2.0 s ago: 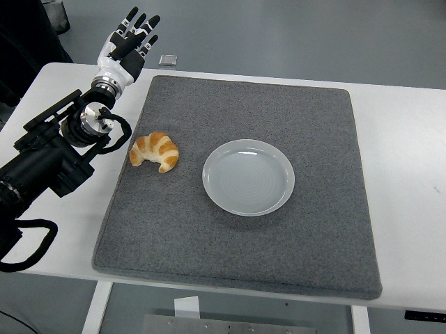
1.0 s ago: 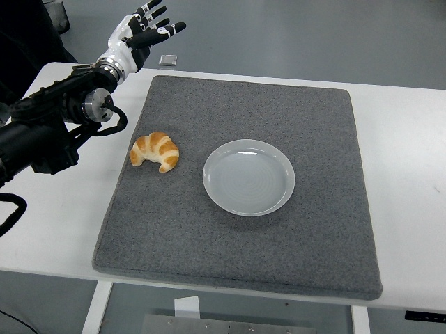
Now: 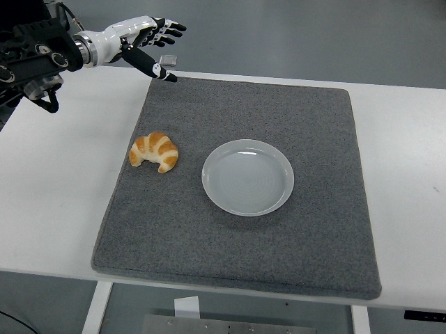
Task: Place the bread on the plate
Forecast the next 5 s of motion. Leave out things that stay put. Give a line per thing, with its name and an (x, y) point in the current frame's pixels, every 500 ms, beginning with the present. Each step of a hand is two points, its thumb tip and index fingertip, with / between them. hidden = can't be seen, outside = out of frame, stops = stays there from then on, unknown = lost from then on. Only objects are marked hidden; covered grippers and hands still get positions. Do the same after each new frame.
croissant: (155, 150) (155, 150) (155, 150) (155, 150) (155, 150) (155, 150) (155, 150) (154, 151) (158, 138) (168, 93) (191, 37)
black and white robot hand: (176, 80)/(186, 29) (165, 120)/(188, 72) (148, 147)/(176, 103) (149, 160)/(179, 118) (149, 164)/(179, 124) (155, 167)/(183, 129) (157, 167)/(181, 139) (159, 163)/(176, 147) (163, 150)/(181, 135) (173, 107)/(192, 91) (196, 52)/(218, 34)

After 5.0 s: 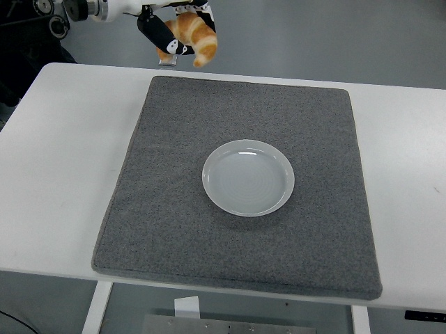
croissant: (189, 37) (236, 41) (272, 102) (264, 135) (253, 161) (247, 173) (246, 176) (253, 171) stops
black and white robot hand: (194, 52)/(215, 33) (240, 57)/(266, 39) (273, 117)/(301, 105) (264, 148)/(289, 138) (253, 172)/(276, 164) (247, 184)/(270, 176) (246, 187)/(269, 179) (244, 188)/(282, 167) (256, 173)/(302, 134) (265, 107)/(285, 50) (212, 36)/(196, 6)

